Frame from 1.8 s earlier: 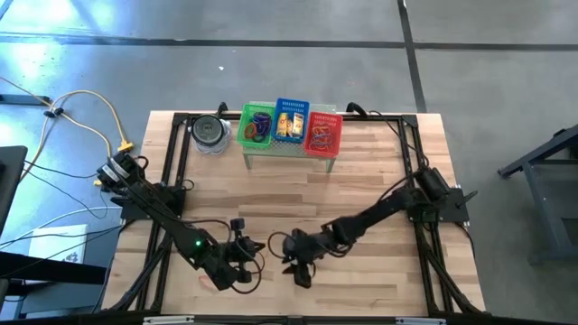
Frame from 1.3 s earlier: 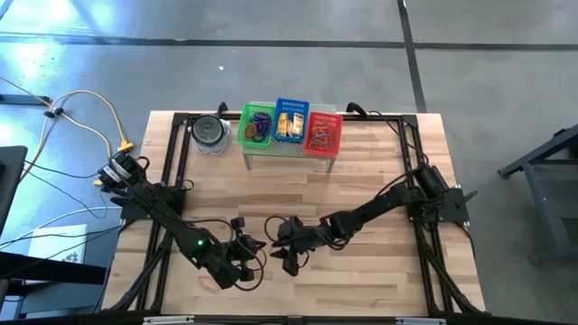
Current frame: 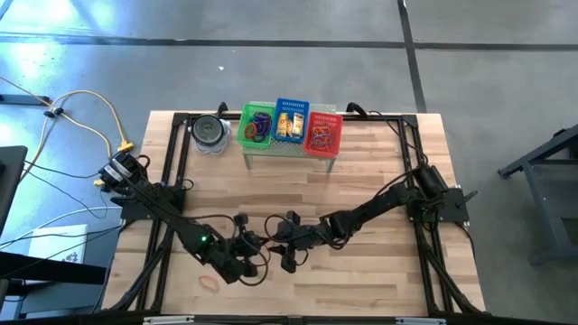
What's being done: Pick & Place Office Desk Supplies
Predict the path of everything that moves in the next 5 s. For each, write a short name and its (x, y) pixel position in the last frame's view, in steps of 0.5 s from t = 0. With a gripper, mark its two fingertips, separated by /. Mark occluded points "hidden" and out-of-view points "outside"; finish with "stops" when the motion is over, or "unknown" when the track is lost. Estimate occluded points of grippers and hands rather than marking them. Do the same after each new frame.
orange rubber band: (268, 246) (269, 246) (269, 246) (269, 247) hidden hidden hidden hidden hidden hidden (312, 143)
robot's left gripper: (269, 239)/(269, 239) (272, 241)/(272, 241) (273, 243)/(273, 243) (274, 245)/(274, 250) (274, 248)/(275, 260) (274, 251)/(275, 263) (273, 252)/(274, 264) (272, 253)/(273, 265) (271, 259)/(271, 271) (262, 266)/(260, 277) (229, 268)/(226, 278)
robot's right gripper: (267, 249)/(268, 241) (268, 250)/(270, 243) (270, 248)/(270, 248) (273, 247)/(273, 247) (298, 221)/(298, 220) (325, 150)/(325, 150) (320, 123)/(320, 122) (310, 128)/(322, 120) (312, 127)/(325, 117) (309, 179)/(319, 163) (321, 232)/(331, 214)

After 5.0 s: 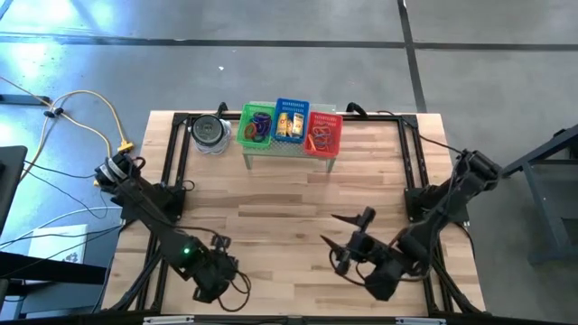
robot's left gripper: (229, 268)/(226, 278) (221, 269)/(218, 278) (217, 270)/(214, 279) (215, 271)/(213, 280) (212, 273)/(210, 282) (210, 271)/(209, 279) (211, 274)/(211, 274) (225, 274)/(225, 274) (263, 253)/(263, 253) (270, 239)/(270, 239) (270, 238)/(270, 238)
robot's right gripper: (321, 232)/(331, 214) (313, 237)/(321, 219) (312, 236)/(321, 217) (311, 237)/(319, 219) (311, 237)/(319, 219) (311, 237)/(319, 218) (311, 239)/(318, 220) (295, 278)/(294, 257) (285, 259)/(288, 240) (275, 254)/(279, 236) (272, 249)/(275, 234)

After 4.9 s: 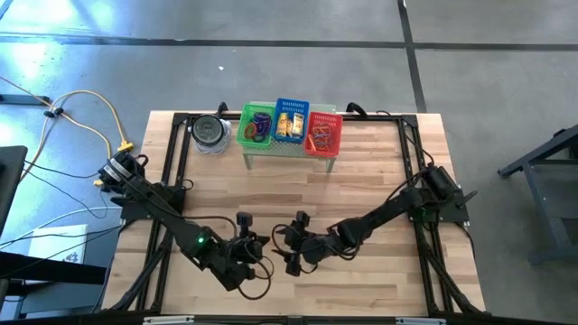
orange rubber band: (270, 243) (273, 243) (277, 243) (284, 245) hidden hidden hidden hidden hidden (321, 143) (321, 143)
robot's left gripper: (270, 238)/(270, 238) (270, 238)/(270, 238) (270, 240)/(270, 243) (271, 233)/(272, 249) (271, 242)/(270, 258) (273, 243)/(272, 259) (273, 243)/(273, 259) (273, 243)/(273, 259) (273, 243)/(272, 259) (271, 241)/(271, 257) (269, 238)/(269, 243)
robot's right gripper: (271, 249)/(275, 233) (273, 244)/(273, 244) (273, 245)/(273, 245) (287, 240)/(287, 240) (329, 208)/(329, 208) (345, 162)/(346, 162) (325, 126)/(325, 126) (319, 132)/(324, 129) (317, 134)/(327, 123) (314, 171)/(318, 161) (322, 201)/(322, 201)

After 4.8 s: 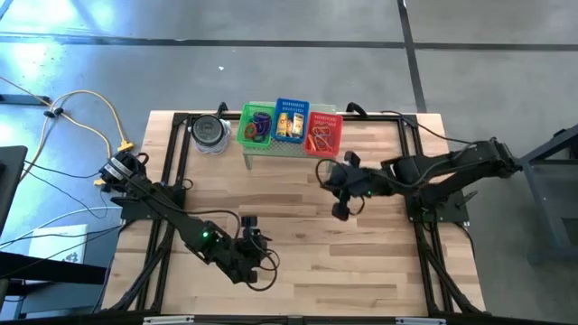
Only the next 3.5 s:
robot's left gripper: (272, 242)/(272, 254) (262, 234)/(262, 234) (233, 199)/(233, 199) (234, 189)/(234, 189) (221, 179)/(221, 179) (222, 187)/(222, 187) (227, 189)/(227, 189) (228, 187)/(228, 188)
robot's right gripper: (319, 185)/(319, 184) (328, 223)/(328, 223) (357, 247)/(357, 247) (365, 225)/(365, 225) (362, 222)/(362, 222) (362, 221)/(362, 221) (355, 210)/(355, 210) (358, 219)/(358, 219)

